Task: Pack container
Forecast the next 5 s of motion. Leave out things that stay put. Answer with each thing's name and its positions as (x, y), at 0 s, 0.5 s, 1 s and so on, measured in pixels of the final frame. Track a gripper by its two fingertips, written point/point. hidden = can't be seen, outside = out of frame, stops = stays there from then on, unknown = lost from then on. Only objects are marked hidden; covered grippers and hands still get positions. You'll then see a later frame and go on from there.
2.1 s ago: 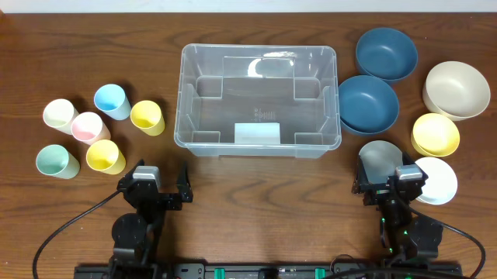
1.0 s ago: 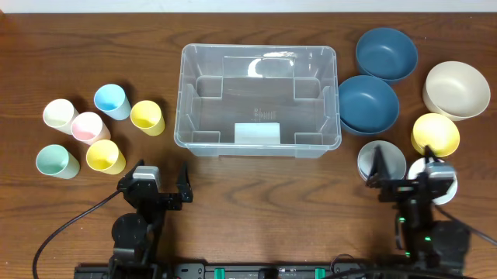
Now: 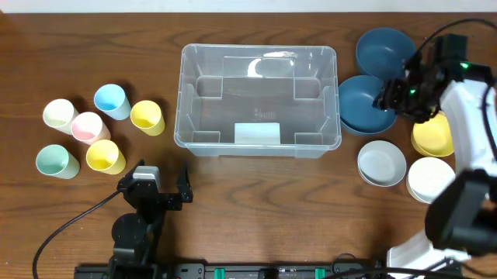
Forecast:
dark blue bowl: (368, 105) (367, 105) (366, 108) (365, 110) (343, 95) (322, 79) (301, 69) (284, 84) (288, 86) (287, 87) (288, 95)
robot's right gripper: (374, 104)/(396, 113) (380, 117)/(393, 124) (390, 122)/(390, 122) (391, 126)/(391, 126) (411, 112)/(411, 112) (410, 75)/(410, 75) (333, 72)/(333, 72) (316, 79)/(316, 79) (319, 78)/(319, 78) (314, 78)/(322, 76) (313, 82)/(325, 79)

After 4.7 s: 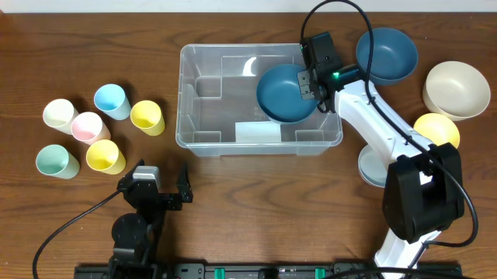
dark blue bowl: (387, 55) (387, 55) (386, 55) (384, 55) (377, 51) (363, 59) (360, 57) (357, 41) (328, 40) (295, 76) (288, 87)
robot's right gripper: (313, 78)/(323, 76) (315, 73)/(332, 70) (394, 44)/(418, 57) (378, 68)/(393, 81) (380, 79)/(385, 83) (381, 80)/(382, 81) (383, 77)/(384, 78) (444, 35)/(444, 35) (363, 46)/(363, 46) (322, 74)/(324, 74) (329, 60)/(347, 62)

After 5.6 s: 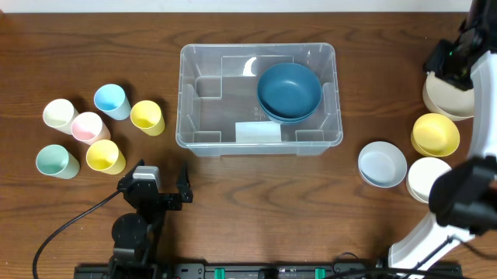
large cream bowl: (457, 91) (458, 102) (459, 114) (434, 87) (402, 51) (347, 42) (300, 77) (291, 87) stops
small yellow bowl: (435, 135) (428, 142) (421, 149) (417, 153) (414, 157) stops
small grey bowl: (382, 164) (379, 165) (376, 166) (371, 170) (365, 174) (361, 176) stops
small white bowl: (432, 181) (431, 188) (430, 195) (429, 203) (428, 210) (427, 215) stops
robot's right gripper: (429, 69)/(451, 79) (432, 90)/(444, 97) (431, 95)/(433, 96) (434, 95)/(434, 95) (426, 38)/(426, 38) (299, 49)/(299, 49) (273, 82)/(276, 81) (263, 93)/(285, 83) (330, 76)/(358, 73) (393, 93)/(420, 101) (375, 129)/(398, 139)

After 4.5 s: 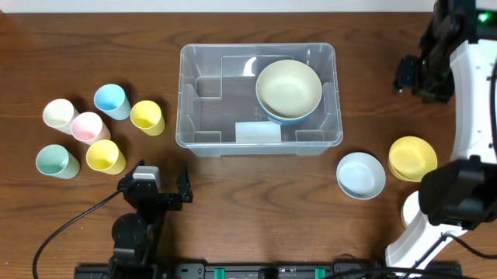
small yellow bowl: (412, 159) (412, 159) (413, 154) (411, 140) (373, 50) (301, 51) (234, 73) (228, 84) (228, 90) stops
robot's right gripper: (393, 93)/(420, 101) (375, 129)/(398, 139) (387, 139)/(392, 141) (393, 133)/(393, 133) (364, 38)/(364, 38) (231, 61)/(231, 61) (219, 90)/(219, 90) (212, 95)/(217, 91) (213, 93)/(223, 84) (315, 48)/(338, 43) (379, 105)/(402, 107)

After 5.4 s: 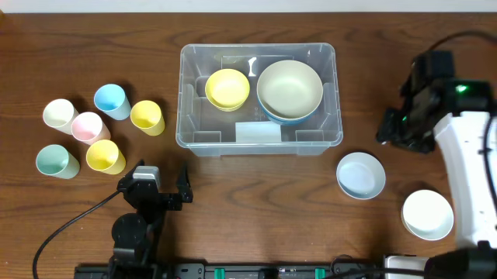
robot's right gripper: (376, 137)/(400, 144) (358, 164)/(375, 170) (364, 177)/(366, 178) (367, 177)/(367, 177) (366, 146)/(378, 150) (369, 144)/(380, 146) (361, 142)/(374, 144) (356, 146)/(368, 147) (374, 165)/(386, 169) (373, 183)/(384, 189) (378, 183)/(379, 183)

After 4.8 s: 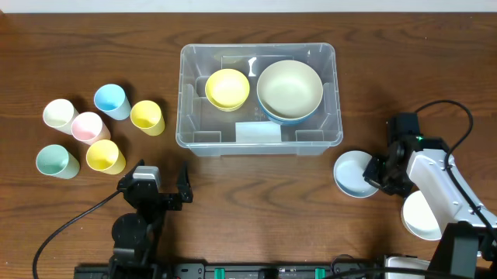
small grey bowl: (357, 174) (362, 161) (376, 131) (384, 84) (335, 69) (260, 82) (232, 80) (229, 81) (228, 85) stops
robot's right gripper: (377, 184)/(380, 186) (378, 174)/(378, 174) (400, 144)/(400, 144) (420, 92)/(420, 92) (311, 72)/(311, 72) (269, 78)/(269, 78) (252, 71)/(252, 71) (234, 85)/(253, 80) (271, 67)/(304, 61) (377, 88)/(414, 98) (403, 144)/(432, 163)

